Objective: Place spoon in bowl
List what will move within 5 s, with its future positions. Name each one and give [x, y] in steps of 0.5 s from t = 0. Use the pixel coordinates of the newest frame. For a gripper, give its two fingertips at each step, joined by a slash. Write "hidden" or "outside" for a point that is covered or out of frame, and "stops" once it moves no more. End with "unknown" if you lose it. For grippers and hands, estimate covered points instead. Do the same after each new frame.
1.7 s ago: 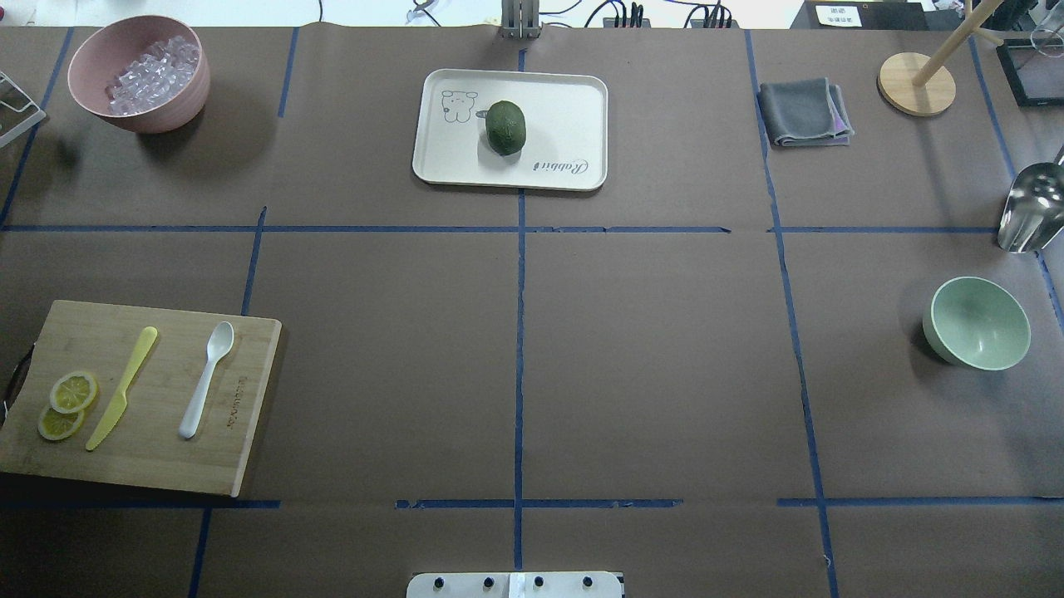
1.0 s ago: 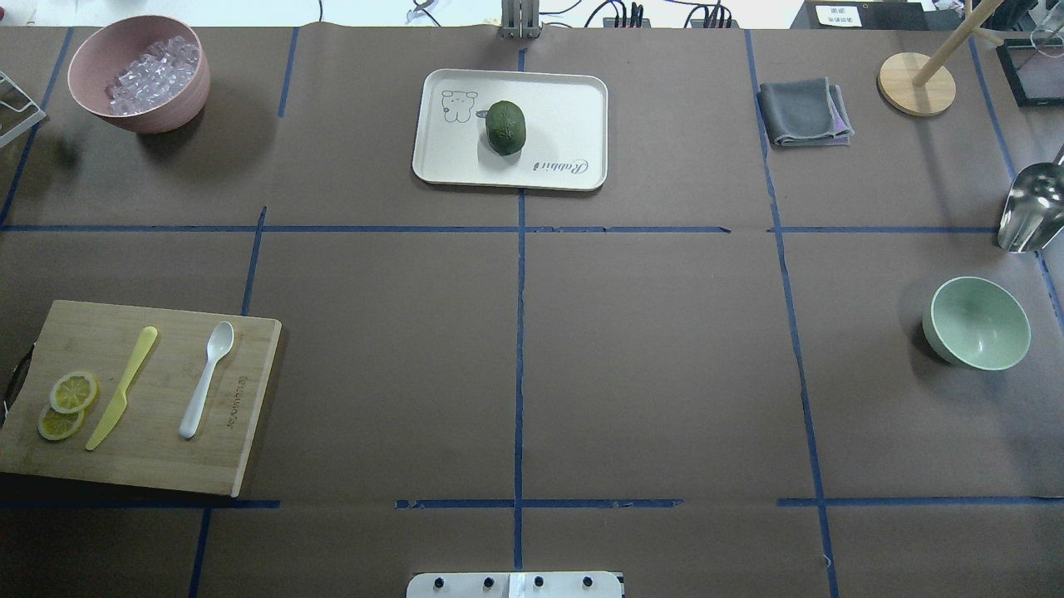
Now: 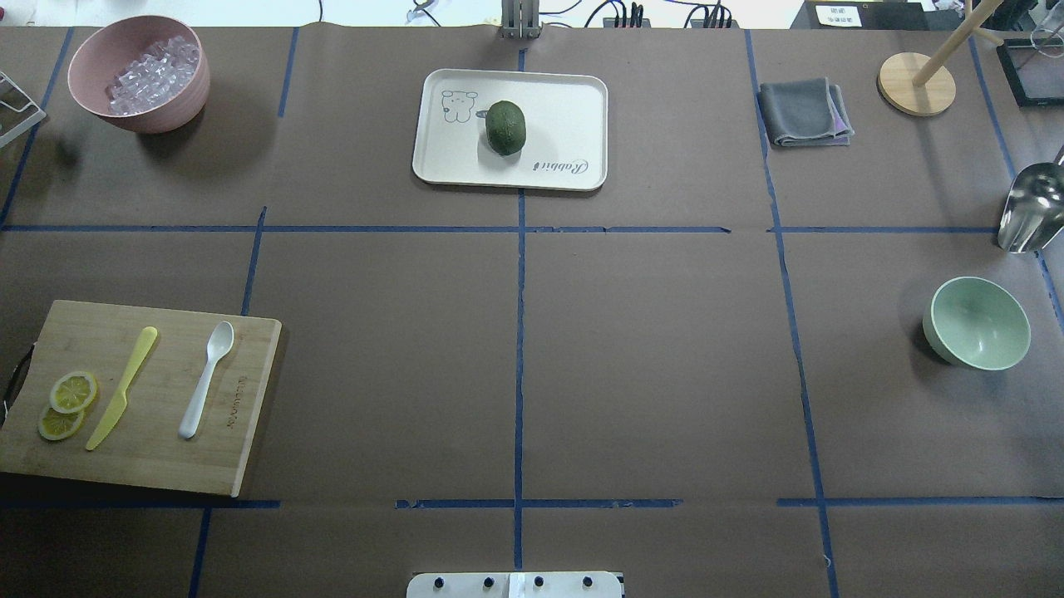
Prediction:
green bowl: [976, 322] [976, 322] [976, 322] [976, 322] [976, 322] [976, 322] [970, 312] [972, 283] [943, 236] [810, 197] [624, 236]
robot's right gripper: outside outside outside [1024, 271]/outside [987, 292]/[1040, 298] [989, 303]/[1041, 309] [993, 306]/[1021, 309] [1004, 295]/[1006, 296] [1000, 239]/[1002, 240] [864, 194]/[866, 195] [644, 264]/[647, 264]

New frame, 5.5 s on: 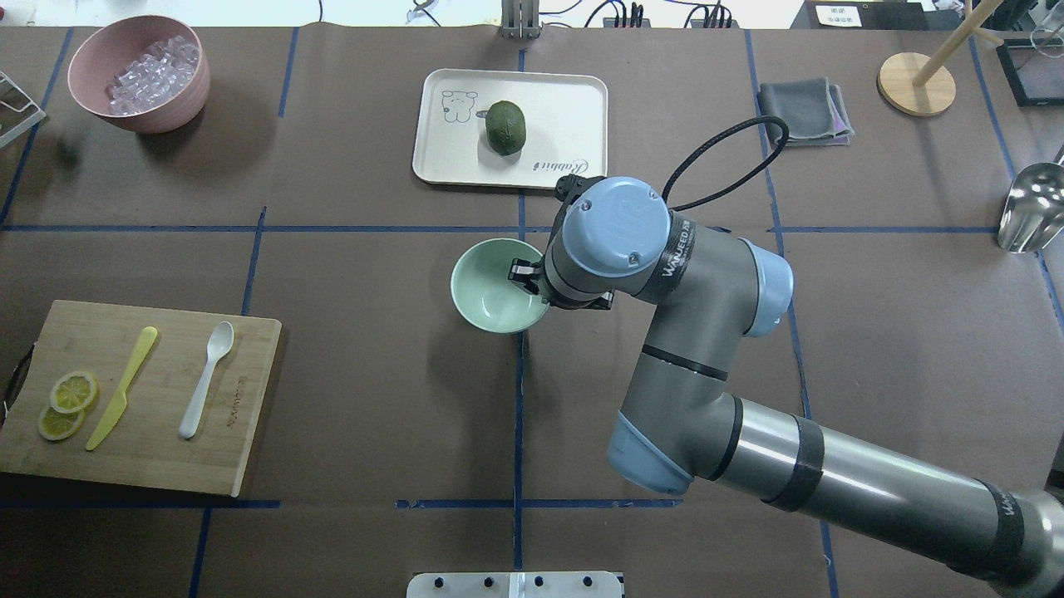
green bowl: [500, 286] [503, 293] [510, 306] stops
robot's left gripper: outside outside outside outside outside outside [79, 302]/[150, 298] [133, 337]/[199, 333] [163, 365]/[226, 361] [167, 377]/[228, 374] [173, 379]/[227, 376]
robot's right gripper: [552, 295]/[555, 296] [549, 307]/[552, 307] [553, 308]/[561, 310] [538, 299]/[585, 313] [534, 290]/[595, 309] [572, 269]/[639, 283] [658, 210]/[728, 218] [766, 172]/[837, 173] [803, 171]/[874, 169] [819, 171]/[890, 167] [820, 170]/[891, 166]

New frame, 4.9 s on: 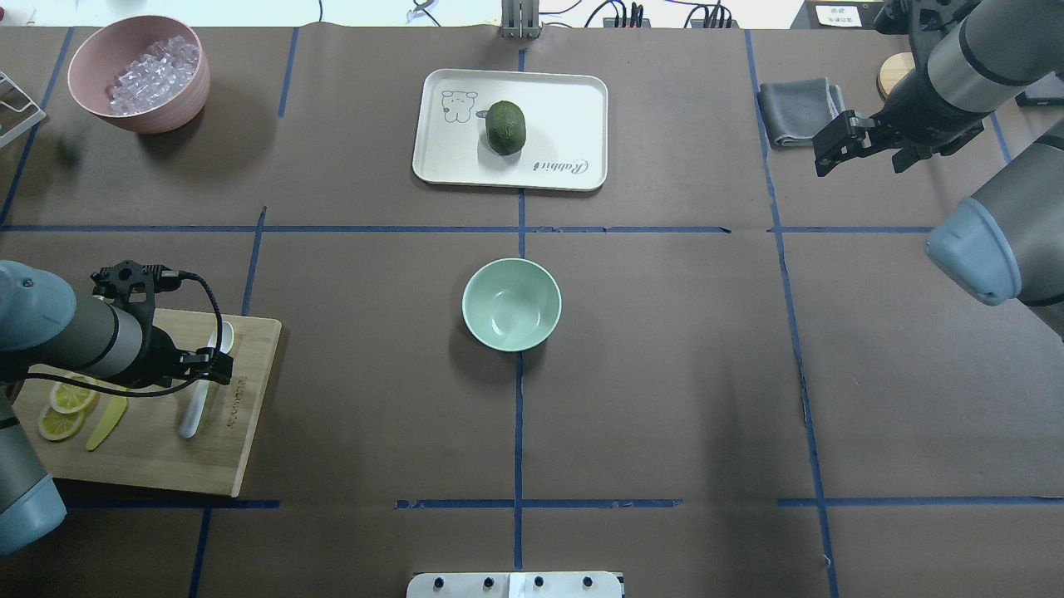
white spoon: [206, 377] [206, 377] [206, 377] [205, 378] [217, 375] [257, 363] [297, 352] [358, 339] [463, 324] [505, 324] [508, 333]
robot's left gripper: [172, 379]/[227, 376] [176, 378]/[228, 376] [179, 378]/[229, 376] [194, 379]/[218, 377] [201, 378]/[212, 378] [198, 380]/[209, 379] [236, 370]/[248, 369] [364, 335]/[376, 333] [459, 312]/[470, 309] [503, 316]/[514, 313] [499, 326]/[528, 321]
robot's right gripper: [820, 170]/[891, 166] [822, 170]/[893, 166] [825, 172]/[896, 168] [828, 174]/[899, 171] [828, 175]/[899, 171] [832, 172]/[903, 169] [917, 183]/[985, 178] [1059, 227]/outside outside outside outside

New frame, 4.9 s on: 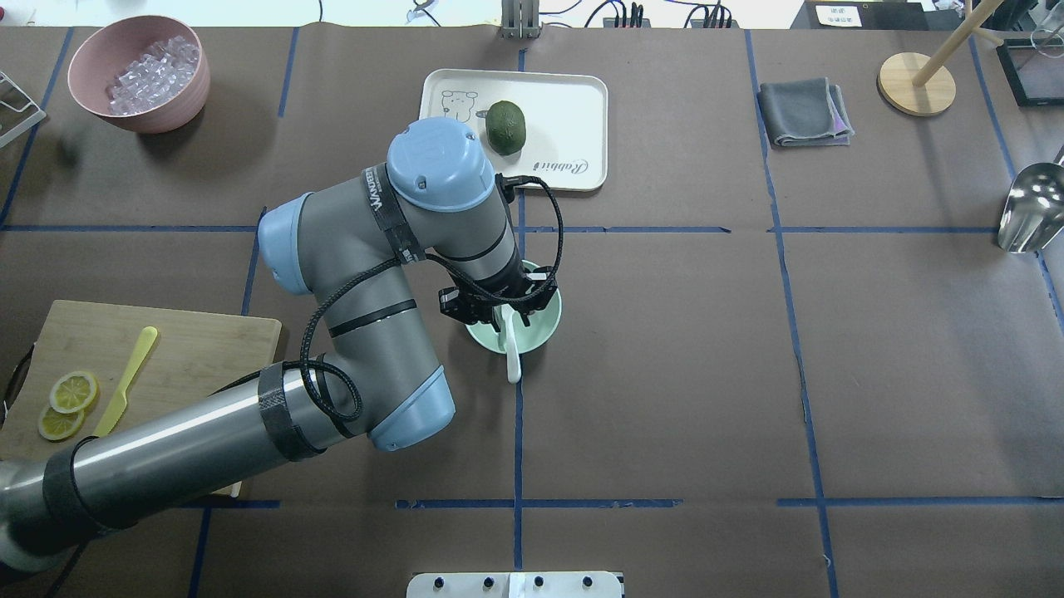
robot's left gripper: [502, 323]/[520, 320] [481, 327]/[545, 315] [399, 301]/[465, 290] [227, 253]/[299, 254] outside/[54, 219] outside outside outside stops

